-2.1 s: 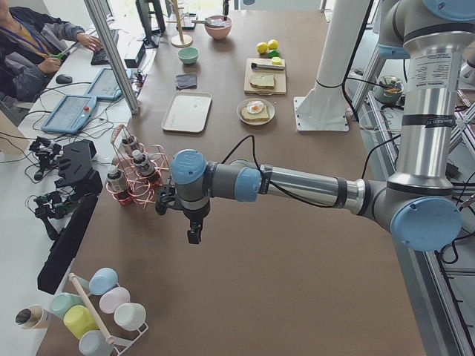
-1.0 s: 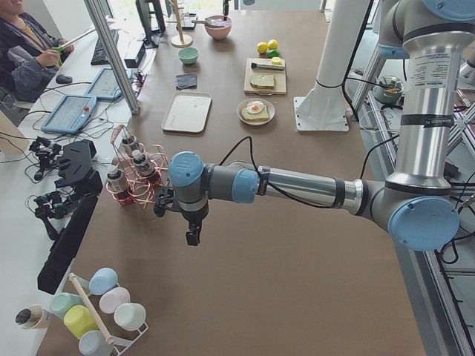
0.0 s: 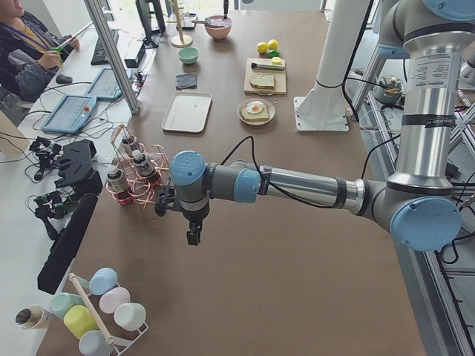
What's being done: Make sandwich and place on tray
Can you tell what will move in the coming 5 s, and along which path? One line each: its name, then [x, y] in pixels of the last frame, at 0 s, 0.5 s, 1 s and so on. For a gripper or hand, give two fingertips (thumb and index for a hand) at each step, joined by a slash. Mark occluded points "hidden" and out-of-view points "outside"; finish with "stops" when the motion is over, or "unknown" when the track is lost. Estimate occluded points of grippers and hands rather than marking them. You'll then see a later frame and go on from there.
hand on the left: [57, 53]/[61, 59] [61, 63]/[65, 66] [65, 74]/[70, 73] [68, 81]/[73, 78] stops
robot's right gripper: [225, 18]/[225, 12] [225, 15]/[225, 10] [227, 14]/[227, 8] [234, 11]/[234, 6] [235, 22]/[235, 17] [241, 41]/[242, 36] [252, 58]/[253, 53] [262, 70]/[262, 65] [265, 77]/[265, 71] [265, 79]/[265, 75] [265, 78]/[265, 77]

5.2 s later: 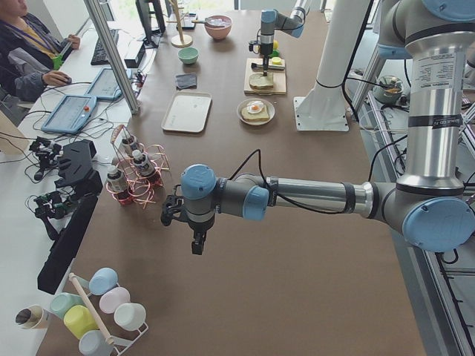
plain bread slice: [261, 81] [255, 76] [258, 89] [258, 97] [257, 104] [258, 107] stops
robot's left gripper: [200, 250]/[206, 224] [200, 249]/[205, 223] [200, 249]/[205, 223] [201, 250]/[206, 225] [202, 250]/[207, 224] [202, 250]/[207, 225] [202, 250]/[207, 225] [200, 245]/[204, 220] [204, 205]/[206, 184] [221, 153]/[221, 135] [239, 126]/[238, 111]
robot's right gripper: [264, 76]/[264, 76] [257, 70]/[257, 70] [259, 83]/[259, 83] [263, 92]/[263, 92] [259, 97]/[259, 97] [260, 102]/[260, 102] [258, 100]/[257, 100] [251, 96]/[251, 95] [231, 76]/[233, 72] [223, 58]/[224, 52] [222, 48]/[223, 42]

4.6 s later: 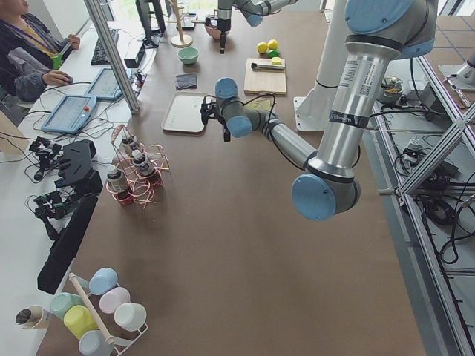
plain bread slice: [259, 109] [259, 109] [259, 109] [259, 109] [259, 109] [258, 108] [257, 107] [235, 105] [205, 103] [188, 103] [182, 105]
round white plate: [255, 112] [255, 112] [255, 112] [255, 112] [255, 112] [254, 111] [253, 109] [232, 107] [203, 104] [187, 105] [180, 108]
bread slice with fried egg: [255, 112] [255, 112] [255, 112] [255, 112] [255, 112] [254, 111] [253, 110] [232, 108] [203, 105] [187, 106] [180, 109]
hand on the left: [67, 82]/[72, 79] [67, 82]/[72, 79] [39, 46]/[47, 44] [15, 16]/[23, 14] [12, 17]/[20, 15] [11, 17]/[19, 15] [10, 16]/[19, 14] [10, 16]/[19, 14] [9, 16]/[18, 14] [12, 15]/[20, 12] [16, 14]/[24, 10]
robot's left gripper: [226, 142]/[226, 125] [244, 124]/[243, 111] [253, 125]/[253, 116] [254, 125]/[254, 120] [254, 127]/[254, 122] [255, 127]/[255, 123] [254, 123]/[254, 123] [238, 118]/[238, 118] [204, 116]/[204, 116] [181, 119]/[182, 119] [178, 120]/[178, 117]
robot's right gripper: [222, 54]/[223, 49] [222, 47]/[223, 41] stops

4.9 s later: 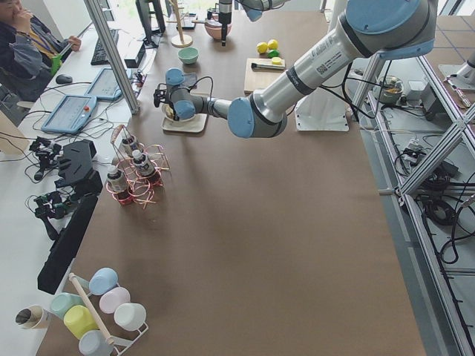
hand on the left: [16, 14]/[24, 10] outside outside outside outside outside outside outside [9, 11]/[13, 5] [11, 12]/[15, 6] [12, 13]/[17, 7]
robot's left gripper: [178, 119]/[178, 118] [176, 121]/[178, 107] [178, 139]/[182, 124] [175, 173]/[184, 157] [179, 225]/[193, 205] [190, 242]/[204, 220] stops
robot's right gripper: [223, 46]/[224, 39] [223, 46]/[224, 39] [222, 44]/[223, 37] [220, 34]/[219, 27] [225, 22]/[223, 15] stops

